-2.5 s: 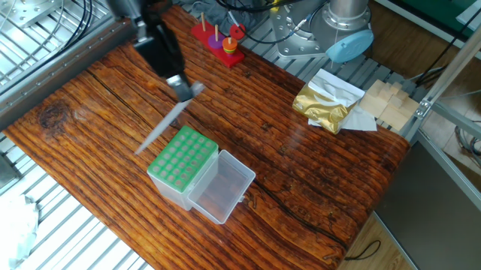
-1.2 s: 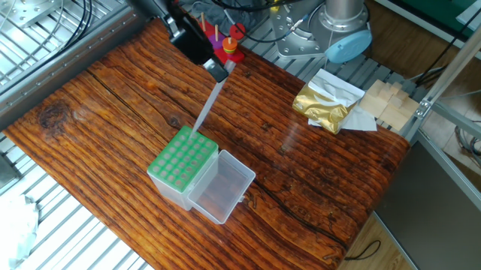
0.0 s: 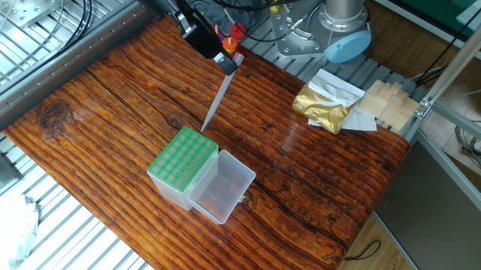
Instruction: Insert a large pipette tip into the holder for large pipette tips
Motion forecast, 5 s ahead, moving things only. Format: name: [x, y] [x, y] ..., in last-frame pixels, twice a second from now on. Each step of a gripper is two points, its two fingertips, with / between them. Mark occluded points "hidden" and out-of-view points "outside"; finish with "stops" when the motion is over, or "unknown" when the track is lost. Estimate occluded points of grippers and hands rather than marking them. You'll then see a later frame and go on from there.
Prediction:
large translucent pipette tip: [221, 92] [227, 87] [232, 82] [239, 73] [242, 69] [243, 67] [245, 65] [246, 63] [243, 67] [235, 73] [219, 81]
gripper: [231, 63]/[231, 63] [231, 62]/[231, 62] [241, 50]/[241, 49] [246, 42]/[246, 42] [249, 37]/[249, 37] [250, 35]/[250, 34] [252, 35]/[252, 35] [253, 29]/[253, 29] [248, 28]/[248, 28] [243, 47]/[243, 46] [228, 55]/[228, 55]

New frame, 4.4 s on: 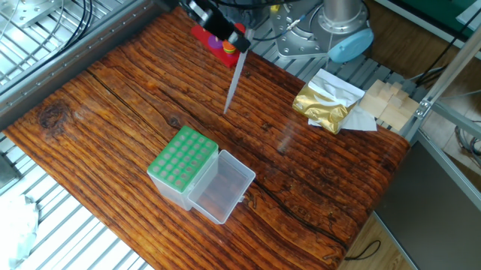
large translucent pipette tip: [238, 71] [222, 82] [207, 76] [201, 71] [190, 71] [174, 77] [158, 83] [142, 82] [128, 68] [113, 52] [112, 48]
gripper: [244, 41]/[244, 41] [233, 55]/[232, 54] [219, 53]/[218, 52] [211, 46]/[211, 45] [202, 44]/[201, 43] [188, 52]/[188, 52] [157, 63]/[157, 63] [135, 61]/[135, 61] [118, 43]/[118, 43] [104, 27]/[104, 27] [104, 23]/[103, 23]

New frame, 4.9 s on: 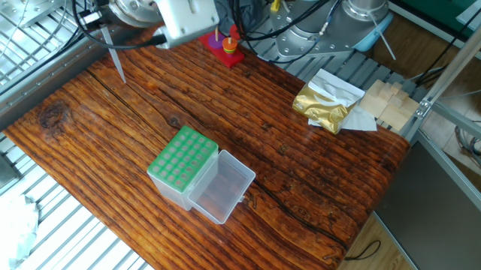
large translucent pipette tip: [110, 46] [117, 54] [125, 54] [126, 57] [125, 60] [117, 62] [111, 68] [111, 78] [113, 81] [116, 83] [125, 87]
gripper: [103, 22]/[102, 23] [113, 31]/[112, 32] [120, 30]/[120, 30] [122, 28]/[121, 28] [124, 32]/[123, 32] [109, 32]/[109, 33] [99, 43]/[99, 43] [99, 53]/[99, 53] [102, 55]/[101, 56] [105, 56]/[104, 57] [114, 61]/[113, 61]

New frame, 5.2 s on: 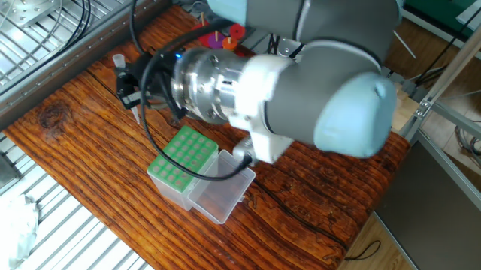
large translucent pipette tip: [129, 89] [137, 94] [146, 101] [154, 108] [159, 114] [163, 119] [165, 123] [166, 127] [166, 134] [166, 140] [164, 144]
gripper: [120, 63]/[119, 63] [133, 70]/[132, 70] [144, 78]/[143, 78] [151, 85]/[151, 85] [156, 91]/[156, 91] [160, 96]/[159, 96] [162, 100]/[162, 100] [163, 101]/[163, 102] [164, 107]/[163, 107] [162, 119]/[161, 119] [158, 123]/[158, 124]

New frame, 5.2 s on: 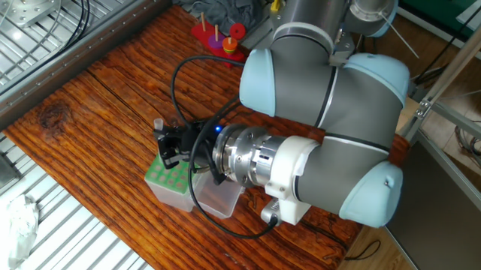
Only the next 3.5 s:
large translucent pipette tip: [163, 146] [165, 172] stops
gripper: [159, 125]/[157, 126] [170, 129]/[151, 141] [164, 126]/[143, 139] [170, 147]/[149, 158] [184, 158]/[162, 165] [202, 183]/[187, 185] [198, 188]/[197, 188] [195, 172]/[195, 172]

